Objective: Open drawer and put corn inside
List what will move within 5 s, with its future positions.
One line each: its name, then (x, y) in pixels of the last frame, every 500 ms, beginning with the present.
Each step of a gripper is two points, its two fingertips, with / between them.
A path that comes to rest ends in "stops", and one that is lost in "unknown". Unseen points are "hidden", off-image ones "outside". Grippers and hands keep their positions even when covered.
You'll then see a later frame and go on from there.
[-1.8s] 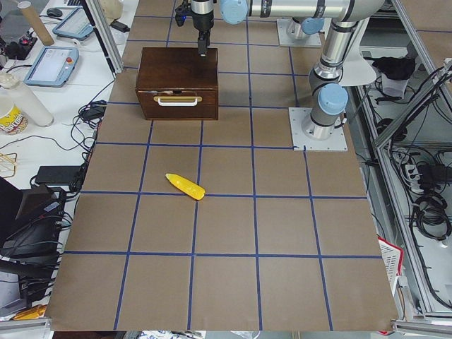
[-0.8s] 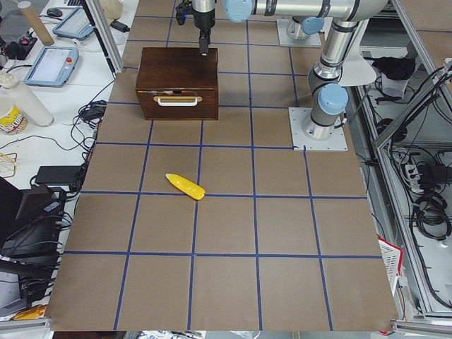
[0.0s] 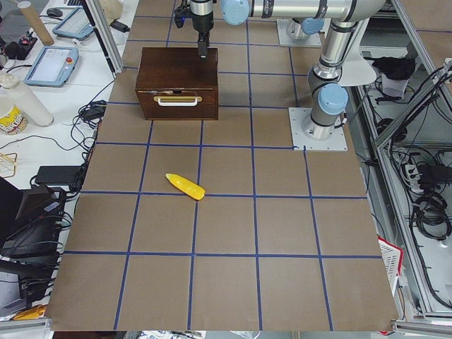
robot's left gripper: (204, 61)/(207, 47) (201, 65)/(202, 50) (195, 82)/(196, 65) (183, 106)/(185, 87) (176, 117)/(178, 97) (175, 120)/(176, 100) (174, 119)/(176, 99) (175, 120)/(177, 100) (177, 122)/(178, 103) stops

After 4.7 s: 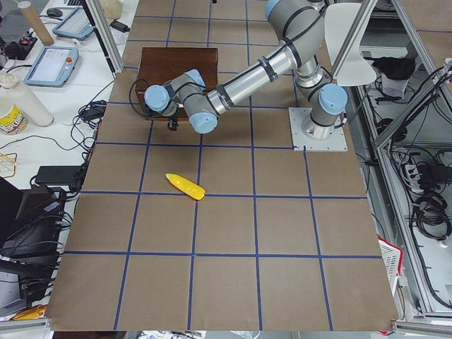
wooden drawer with white handle: (177, 103) (177, 104) (177, 104) (177, 106) (177, 108) (177, 109) (177, 111) (177, 112) stops
robot's left gripper: (177, 124)/(178, 105) (177, 127)/(178, 108) (177, 129)/(179, 109) (175, 130)/(177, 110) (175, 134)/(178, 115) (174, 138)/(178, 118) (174, 140)/(178, 121) (174, 142)/(179, 122) (174, 145)/(180, 125) (175, 149)/(181, 130) (176, 153)/(182, 133)

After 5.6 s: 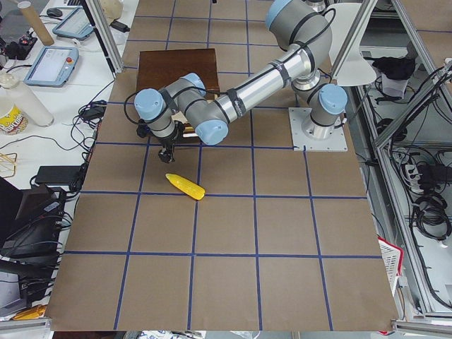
yellow corn cob: (186, 186) (186, 186) (186, 186) (185, 187) (184, 187) (183, 188) (176, 182) (172, 162) (172, 136) (171, 110) (172, 101)
robot's left gripper: (173, 161)/(182, 141) (173, 181)/(185, 163) (176, 189)/(190, 174) (181, 195)/(196, 180) (187, 200)/(198, 187) (187, 196)/(193, 189) (177, 188)/(183, 181) (175, 158)/(178, 153) (177, 120)/(178, 114) (182, 101)/(181, 96) (188, 103)/(187, 98)

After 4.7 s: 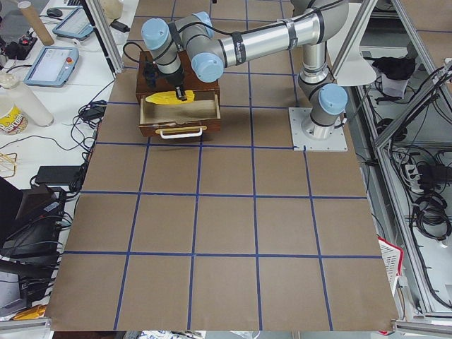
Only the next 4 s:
yellow corn cob: (171, 97) (173, 103) (176, 108) (177, 112) stops
robot's left gripper: (186, 100)/(185, 95) (188, 106)/(187, 101) (188, 111)/(187, 106) (188, 115)/(185, 100) (187, 109)/(183, 92) (188, 96)/(185, 79) (191, 75)/(190, 59) (201, 63)/(201, 49) (209, 62)/(208, 48)

